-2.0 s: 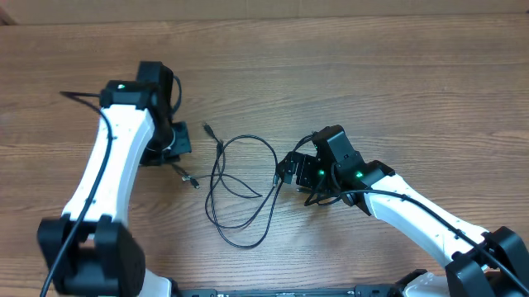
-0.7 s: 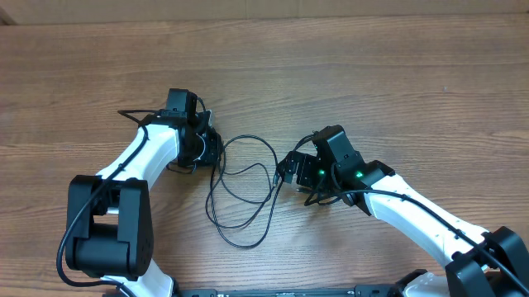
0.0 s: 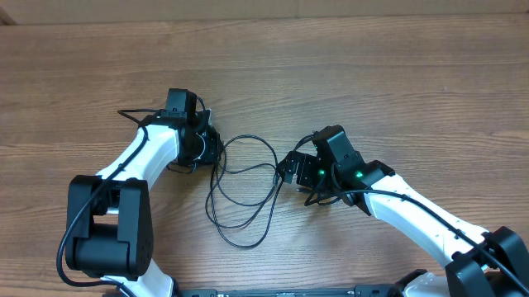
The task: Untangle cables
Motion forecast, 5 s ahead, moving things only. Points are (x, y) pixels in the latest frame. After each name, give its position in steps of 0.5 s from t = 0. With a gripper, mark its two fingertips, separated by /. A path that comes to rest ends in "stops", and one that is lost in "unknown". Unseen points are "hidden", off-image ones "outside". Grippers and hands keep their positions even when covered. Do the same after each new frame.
short black cable with white tag: (226, 176) (228, 176) (229, 176) (229, 174) (228, 173) (227, 175) (225, 177) (209, 117) (155, 103) (112, 129) (114, 151)
robot's left gripper: (216, 158)/(219, 157) (219, 157)/(222, 157) (218, 159)/(221, 159) (219, 159)/(219, 159) (218, 154)/(219, 154) (218, 156)/(219, 155) (215, 159)/(215, 159) (188, 85)/(188, 85) (105, 58)/(105, 58) (105, 117)/(105, 117) (79, 157)/(92, 150)

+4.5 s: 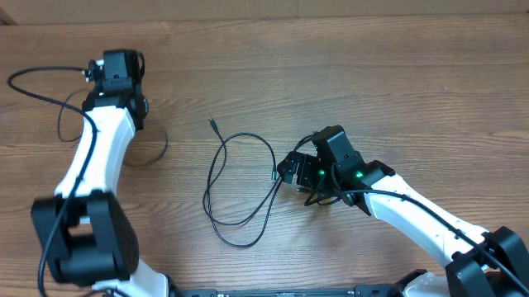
short black cable with white tag: (112, 129) (114, 151) (114, 158) (114, 160) (115, 161) (115, 162) (107, 157) (98, 153) (92, 151) stops
robot's left gripper: (105, 117)/(105, 117) (79, 157)/(92, 150) (81, 162)/(113, 138) (90, 141)/(112, 121) (139, 165)/(142, 163) (151, 174)/(151, 174) (133, 170)/(133, 170) (113, 152)/(115, 151) (119, 159)/(123, 156) (175, 169)/(181, 165) (212, 169)/(223, 165)

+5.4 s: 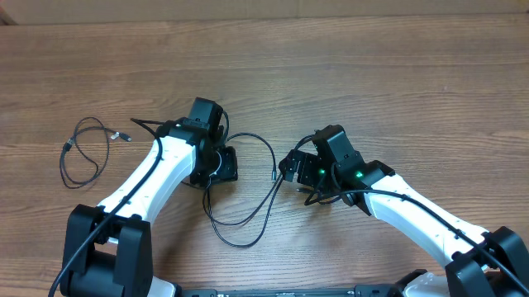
robot's left gripper: (221, 179)/(236, 175) (209, 181)/(227, 177) (212, 195)/(231, 191) (225, 185)/(235, 183) (215, 191)/(234, 187) (206, 187)/(228, 180) (220, 198)/(243, 192) (223, 196)/(246, 191) (219, 195)/(250, 188) (226, 188)/(244, 183) (196, 193)/(219, 185)
robot's right gripper: (283, 166)/(316, 175) (283, 166)/(315, 175) (283, 166)/(315, 175) (283, 166)/(315, 175) (283, 166)/(315, 175) (283, 166)/(316, 175) (281, 162)/(314, 172) (322, 138)/(352, 155) (353, 135)/(382, 157) stops

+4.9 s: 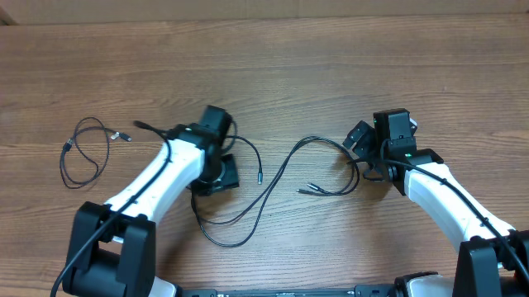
long black cable with black plug: (269, 175) (269, 175) (272, 172) (283, 165) (295, 164) (304, 166) (302, 166) stops
long black cable with silver plug: (263, 181) (263, 181) (266, 177) (279, 167) (296, 167) (306, 169) stops
robot's left gripper: (214, 190)/(232, 184) (184, 193)/(208, 185) (204, 203)/(209, 201) (228, 166)/(229, 165) (254, 174)/(255, 174) (273, 180)/(277, 180) (263, 179)/(284, 177) (261, 179)/(287, 177) (240, 170)/(278, 168) (239, 163)/(276, 163) (259, 163)/(296, 166)

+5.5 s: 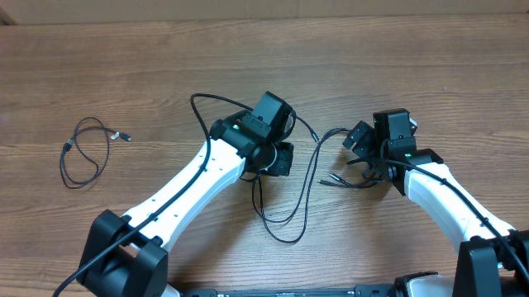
robot's left gripper: (280, 164)/(280, 164) (289, 181)/(295, 182) (299, 189)/(307, 191) (301, 188)/(306, 190) (297, 196)/(303, 197) (298, 195)/(304, 196) (301, 193)/(304, 194) (303, 194)/(306, 195) (304, 195)/(305, 195) (300, 191)/(301, 191) (283, 178)/(283, 178)

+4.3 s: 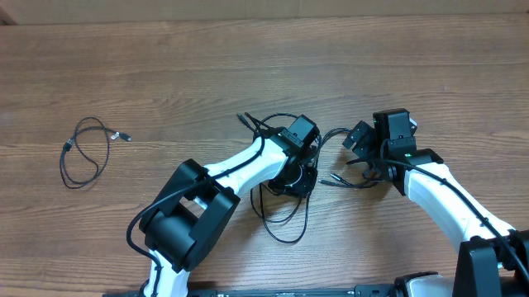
long black cable with black plug: (298, 167) (292, 163) (294, 154) (287, 134) (277, 129) (271, 138) (266, 152) (262, 161) (258, 161) (255, 161) (253, 161)
long black cable with silver plug: (303, 170) (302, 171) (299, 166) (294, 152) (292, 137) (282, 143) (278, 154) (277, 160) stops
robot's left gripper: (304, 194)/(304, 194) (288, 181)/(289, 181) (276, 171)/(276, 171) (281, 115)/(282, 115) (282, 100)/(283, 100) (262, 111)/(262, 111) (249, 157)/(250, 157) (232, 185)/(233, 185) (221, 184)/(224, 184) (211, 192)/(219, 192) (211, 186)/(221, 185)

